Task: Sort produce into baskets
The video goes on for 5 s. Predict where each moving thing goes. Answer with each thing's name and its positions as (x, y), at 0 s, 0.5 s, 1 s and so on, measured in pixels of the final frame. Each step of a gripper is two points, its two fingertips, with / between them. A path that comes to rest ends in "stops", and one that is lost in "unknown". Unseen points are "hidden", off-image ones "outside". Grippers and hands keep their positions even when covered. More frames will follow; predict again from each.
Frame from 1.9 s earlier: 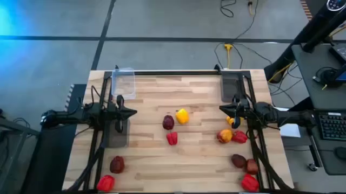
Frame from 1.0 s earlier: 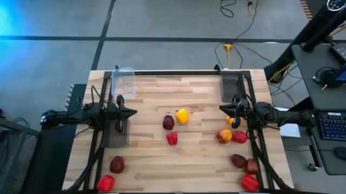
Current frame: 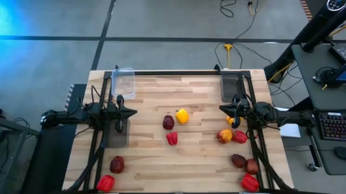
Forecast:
dark red fruit: (168, 122) (168, 122) (168, 122) (168, 122) (168, 122) (168, 122) (168, 122) (168, 122) (168, 122) hidden (122, 75)
robot's left gripper: (137, 112)/(137, 112) (137, 112)/(137, 112) (137, 110)/(137, 110) (135, 101)/(135, 101) (146, 102)/(148, 107) (162, 107)/(171, 111) (159, 114)/(172, 118) (161, 119)/(174, 124) (162, 122)/(171, 126) (143, 98)/(152, 103) (120, 77)/(129, 79)

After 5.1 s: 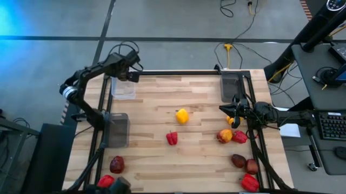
robot's left gripper: (119, 77)/(128, 79) (117, 78)/(126, 81) (115, 78)/(126, 81) (127, 76)/(138, 79) (158, 97)/(164, 107) (171, 121)/(176, 132) (172, 132)/(176, 144) (164, 132)/(165, 145) (165, 131)/(165, 143) (165, 130)/(163, 143) (161, 132)/(159, 144)
robot's right gripper: (218, 109)/(218, 108) (218, 109)/(218, 108) (218, 109)/(218, 108) (218, 109)/(218, 108) (218, 109)/(218, 108) (220, 105)/(220, 105) (215, 115)/(216, 114) (219, 143)/(220, 142) (232, 166)/(238, 158) (238, 164)/(246, 153) (236, 167)/(243, 158)

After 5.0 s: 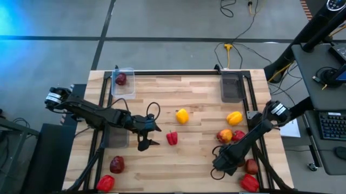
dark maroon fruit: (238, 161) hidden hidden (176, 105) (174, 108) (172, 109) (170, 107) (169, 105) (165, 102) (147, 89) (129, 77)
yellow bell pepper: (182, 116) (182, 116) (182, 116) (179, 120) stops
robot's left gripper: (161, 132)/(159, 144) (161, 132)/(159, 144) (155, 128)/(154, 138) (150, 119)/(152, 129) (153, 113)/(155, 124) (162, 103)/(164, 113) (165, 100)/(169, 109) (169, 101)/(173, 110) (166, 98)/(169, 105) (130, 71)/(138, 75) (123, 72)/(132, 75)
robot's right gripper: (236, 167)/(243, 158) (213, 154)/(219, 147) (187, 108)/(190, 100) (176, 107)/(178, 99) (174, 112)/(176, 101) (176, 107)/(178, 95) (182, 106)/(186, 95) (184, 112)/(188, 101) (184, 114)/(188, 103) (181, 112)/(186, 101) (180, 115)/(185, 104)

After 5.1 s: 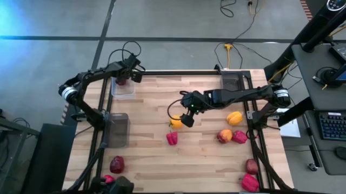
reddish brown fruit: (251, 167) (251, 167) (251, 167) (251, 167) (251, 167) (252, 167) (252, 167) (252, 167) (251, 168) (238, 161) (223, 153)
robot's left gripper: (123, 73)/(132, 75) (120, 73)/(130, 76) (125, 72)/(136, 75) (147, 81)/(155, 88) (170, 101)/(174, 113) (177, 116)/(180, 129) (177, 117)/(180, 129) (175, 116)/(177, 129) (171, 113)/(173, 126) (170, 112)/(173, 125) (166, 108)/(169, 121)
robot's right gripper: (180, 117)/(185, 106) (181, 120)/(186, 109) (184, 125)/(190, 114) (207, 144)/(215, 134) (232, 169)/(246, 163) (242, 167)/(257, 165) (245, 167)/(256, 165) (246, 168)/(256, 166) (244, 170)/(256, 166) (240, 170)/(249, 167) (219, 154)/(228, 151)

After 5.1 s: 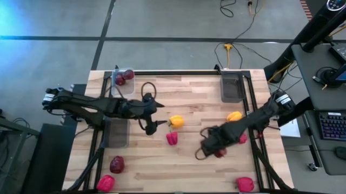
reddish brown fruit: (220, 151) (194, 121) (181, 106) (181, 105) (181, 105) (182, 105) (182, 104) (183, 104) hidden hidden hidden
robot's left gripper: (164, 107)/(166, 120) (143, 110)/(144, 123) (144, 108)/(147, 119) (146, 99)/(150, 110) (157, 97)/(165, 105) (161, 101)/(173, 103) (171, 103)/(183, 101) (179, 103)/(190, 99) (182, 101)/(189, 100) (153, 75)/(162, 74) (122, 76)/(130, 75)
robot's right gripper: (212, 150)/(220, 146) (184, 119)/(192, 116) (176, 105)/(183, 101) (174, 104)/(184, 99) (189, 102)/(200, 95) (210, 111)/(219, 100) (218, 110)/(226, 98) (220, 110)/(228, 98) (221, 111)/(229, 99) (220, 110)/(229, 100) (204, 114)/(212, 105)

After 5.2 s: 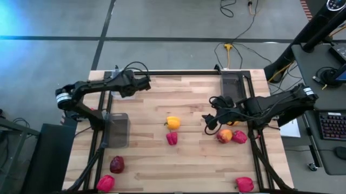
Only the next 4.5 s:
dark red fruit: (117, 164) (117, 164) (117, 164) (117, 164) (117, 164) (117, 164) (117, 164) (117, 164) (117, 164) (119, 144)
robot's left gripper: (123, 82)/(131, 81) (122, 82)/(130, 82) (124, 82)/(132, 85) (127, 83)/(135, 87) (131, 80)/(141, 85) (141, 114)/(146, 123) (122, 153)/(130, 159) (106, 162)/(120, 166) (111, 165)/(123, 169) (117, 148)/(125, 157)
robot's right gripper: (202, 115)/(211, 107) (199, 120)/(208, 113) (199, 122)/(208, 115) (198, 123)/(207, 116) (198, 124)/(206, 116) (196, 118)/(204, 109) (194, 118)/(201, 108) (197, 122)/(205, 113) (197, 125)/(205, 116) (195, 126)/(204, 116)

